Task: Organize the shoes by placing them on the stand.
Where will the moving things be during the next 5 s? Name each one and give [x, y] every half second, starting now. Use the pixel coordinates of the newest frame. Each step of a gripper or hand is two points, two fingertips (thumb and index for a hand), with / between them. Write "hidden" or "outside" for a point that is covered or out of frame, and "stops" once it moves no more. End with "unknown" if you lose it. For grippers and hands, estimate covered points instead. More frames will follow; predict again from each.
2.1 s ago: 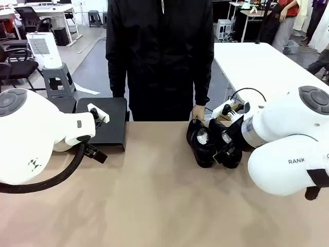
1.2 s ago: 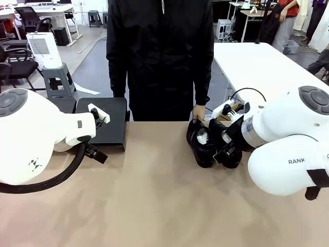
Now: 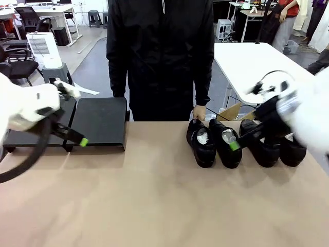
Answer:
black leather shoe: [202, 143] [202, 143] [202, 143] [202, 143] [201, 143] [198, 134] [191, 97] [192, 80] [188, 74] [178, 64] [176, 60]
hand on the right: [194, 119]/[200, 121] [194, 119]/[200, 121] [194, 119]/[199, 121] [187, 121]/[209, 128] [184, 135]/[213, 133] [181, 126]/[210, 123] [173, 90]/[195, 86] [172, 75]/[191, 71] [173, 68]/[187, 67] [183, 60]/[176, 72] [190, 56]/[176, 75]
robot's left gripper: [82, 143]/[64, 134] [43, 130]/[32, 128] [33, 124]/[26, 125] stops
robot's right gripper: [253, 136]/[236, 145] [299, 133]/[289, 136] [311, 139]/[305, 141] [312, 139]/[305, 140] [313, 139]/[306, 141] [312, 140]/[306, 141] [313, 139]/[306, 141] [318, 119]/[303, 122] [317, 120]/[295, 124] [312, 126]/[291, 129] [286, 128]/[266, 130]

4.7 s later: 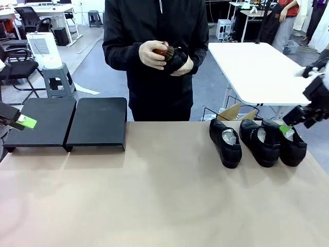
black leather shoe: [174, 60] [177, 61] [181, 62] [181, 61] [179, 56] [174, 52] [171, 56] [169, 64] [169, 80] [169, 82] [170, 85]
black leather shoe: [260, 143] [260, 143] [260, 143] [260, 143] [260, 143] [260, 143] [260, 143] [260, 143] [260, 143] [266, 136] [271, 132]
brown wooden shoe brush: [163, 51] [167, 55] [171, 58] [170, 56] [169, 49] [166, 42] [164, 44] [163, 54] [169, 73] [166, 77] [164, 80]
hand on the left: [164, 43]/[167, 48] [171, 47]/[174, 47] [177, 50]/[181, 46] [177, 49]/[181, 43] [173, 42]/[177, 37] [167, 36]/[171, 32] [168, 39]/[174, 36] [171, 48]/[180, 50] [175, 68]/[186, 73] [172, 71]/[182, 75] [170, 74]/[179, 77]
hand on the right: [187, 56]/[171, 75] [193, 55]/[178, 75] [198, 55]/[186, 75] [198, 54]/[184, 76] [195, 51]/[180, 69] [189, 48]/[178, 65] [184, 51]/[178, 69] [183, 63]/[179, 78] [182, 66]/[180, 86] [180, 70]/[182, 88] [178, 73]/[184, 90]
robot's right gripper: [303, 128]/[282, 130] [281, 129]/[261, 130] [287, 131]/[266, 130] [282, 130]/[268, 130] [280, 135]/[265, 134] [277, 141]/[263, 140] [275, 144]/[262, 143] [271, 145]/[268, 145] [270, 146]/[269, 146] [275, 135]/[274, 135] [283, 135]/[281, 135]

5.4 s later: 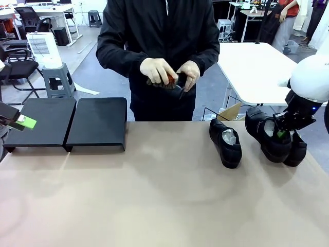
black leather shoe: [171, 86] [170, 86] [174, 76] [182, 70] [187, 71] [191, 69] [194, 68] [198, 68] [201, 67] [205, 63] [208, 60]
black leather shoe: [268, 135] [268, 137] [253, 143] [234, 153] [211, 174] [201, 185] [192, 196] [190, 199] stops
brown wooden shoe brush: [162, 81] [166, 83] [167, 74] [171, 63] [176, 57] [179, 57] [182, 56] [181, 54] [178, 52] [180, 49] [182, 47]
hand on the left: [169, 74]/[177, 78] [173, 78]/[182, 83] [171, 65]/[174, 74] [172, 57]/[174, 60] [177, 53]/[182, 49] [182, 50]/[187, 46] [186, 48]/[193, 44] [186, 46]/[193, 42] [183, 45]/[190, 42] stops
hand on the right: [177, 73]/[184, 90] [178, 72]/[182, 89] [180, 64]/[184, 85] [187, 57]/[191, 78] [195, 55]/[194, 74] [196, 55]/[186, 73] [198, 55]/[179, 72] [200, 57]/[178, 71] [203, 59]/[182, 73] [200, 60]/[184, 72] [197, 61]/[186, 70]
robot's right gripper: [281, 137]/[280, 136] [280, 145]/[278, 144] [275, 149]/[274, 149] [249, 151]/[248, 151] [219, 187]/[217, 187] [203, 204]/[202, 204] [201, 205]/[198, 204] [209, 204]/[191, 201] [228, 201]/[198, 198] stops

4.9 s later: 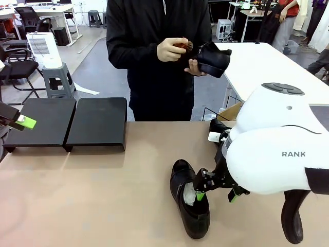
black leather shoe: [209, 60] [205, 61] [202, 62] [199, 64] [197, 69] [200, 70] [208, 72] [218, 73] [217, 70] [207, 67] [198, 70]
brown wooden shoe brush: [181, 46] [183, 49] [184, 52] [186, 55] [189, 57] [191, 58] [191, 58] hidden [186, 60] [189, 62] [191, 58]
hand on the left: [182, 45]/[188, 41] [186, 46]/[192, 41] [190, 47]/[196, 42] [194, 49]/[200, 44] [197, 51]/[205, 49] [198, 53]/[207, 51] [193, 55]/[201, 53] [186, 56]/[193, 53] [187, 55]/[193, 55] [191, 55]/[197, 60] [198, 52]/[206, 49]
hand on the right: [196, 61]/[186, 69] [202, 63]/[189, 74] [209, 66]/[192, 78] [212, 69]/[193, 82] [207, 68]/[191, 85] [210, 59]/[194, 86] [217, 61]/[200, 86] [222, 63]/[204, 86] [217, 63]/[197, 82] [211, 62]/[192, 79] [211, 63]/[191, 86]
robot's left gripper: [33, 125]/[25, 127] [33, 125]/[25, 127] [52, 132]/[45, 134] [60, 135]/[50, 136] [151, 180]/[122, 173] [171, 189]/[138, 180] [200, 189]/[164, 181] [211, 192]/[176, 189] [235, 199]/[201, 199] [240, 201]/[208, 201] [234, 200]/[203, 202]
robot's right gripper: [229, 202]/[199, 199] [241, 187]/[211, 186] [324, 162]/[290, 159] [327, 164]/[294, 160] stops

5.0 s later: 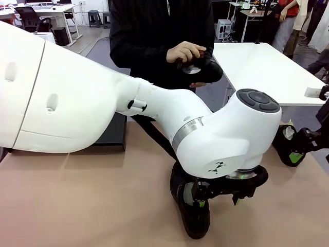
black leather shoe: [198, 70] [208, 72] [200, 70] [197, 76] [196, 87] hidden hidden [200, 144] stops
black leather shoe: [190, 199] [190, 199] [191, 199] [192, 199] [193, 199] [191, 196] [168, 189] [142, 183] [137, 173] [132, 163] [113, 146]
brown wooden shoe brush: [191, 58] [157, 61] [140, 71] [143, 75] [145, 74] [146, 75] hidden [151, 75] hidden hidden hidden
hand on the left: [198, 52]/[206, 49] [159, 53]/[162, 59] [142, 63]/[143, 71] [145, 68]/[146, 77] [147, 66]/[147, 76] [149, 67]/[147, 77] outside [153, 69]/[152, 79] [148, 70]/[148, 79] [143, 71]/[144, 79] [142, 70]/[143, 79]
hand on the right: [211, 63]/[191, 86] [210, 63]/[191, 84] [203, 59]/[186, 79] [199, 59]/[190, 82] [189, 80]/[209, 94] [194, 116]/[211, 121] outside [200, 130]/[213, 136] [194, 125]/[203, 129] [189, 119]/[194, 122] [190, 115]/[193, 117]
robot's left gripper: [234, 200]/[203, 202] [228, 202]/[199, 204] [219, 206]/[200, 207] [209, 208]/[204, 208] [207, 208]/[205, 208] [211, 205]/[209, 205] [187, 195]/[185, 195] [162, 193]/[160, 193] [168, 197]/[166, 196] [167, 196]/[164, 195] [121, 151]/[119, 151]
robot's right gripper: [328, 163]/[294, 160] [328, 163]/[294, 160] [328, 163]/[294, 160] [328, 163]/[294, 160] [328, 163]/[294, 160] [328, 163]/[294, 160] [328, 163]/[294, 160] [328, 163]/[294, 160] [328, 163]/[294, 160] outside/[319, 158] outside/[319, 158]

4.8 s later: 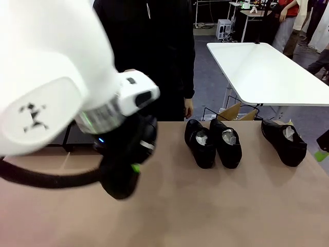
black leather shoe: [226, 143] [226, 143] [226, 143] [226, 143] [214, 117] [202, 91] [191, 70] [188, 66] [181, 59] [180, 58] [185, 59]
black leather shoe: [129, 157] [89, 130] [77, 127] [71, 125] [75, 121] [79, 116] [82, 113] [84, 114] [85, 116] stops
brown wooden shoe brush: hidden [143, 75] [150, 73] [144, 74] [144, 73] [144, 72] [144, 72] [144, 72] [159, 57] [172, 50] [179, 47]
hand on the left: [140, 72]/[141, 79] [144, 67]/[146, 78] [152, 65]/[153, 76] [146, 66]/[144, 77] [146, 65]/[145, 76] [146, 65]/[146, 75] [145, 64]/[147, 74] [145, 64]/[147, 74] [161, 50]/[165, 50] [176, 42]/[182, 37] [183, 39]/[188, 34]
hand on the right: [186, 116]/[189, 118] [196, 113]/[200, 115] [214, 112]/[236, 121] [213, 136]/[238, 132] [203, 112]/[222, 114] [192, 88]/[207, 96] [182, 71]/[192, 82] [177, 74]/[186, 79] [188, 59]/[179, 73] [197, 52]/[180, 72] [201, 52]/[186, 72]
robot's left gripper: [141, 170]/[139, 169] [98, 137]/[96, 136] [84, 132]/[83, 132] [77, 130]/[75, 130] [84, 120]/[83, 120] [88, 114]/[86, 114] [90, 119]/[89, 119] [91, 120]/[90, 120] [92, 121]/[91, 121] [94, 123]/[90, 122] [98, 120]/[82, 118]

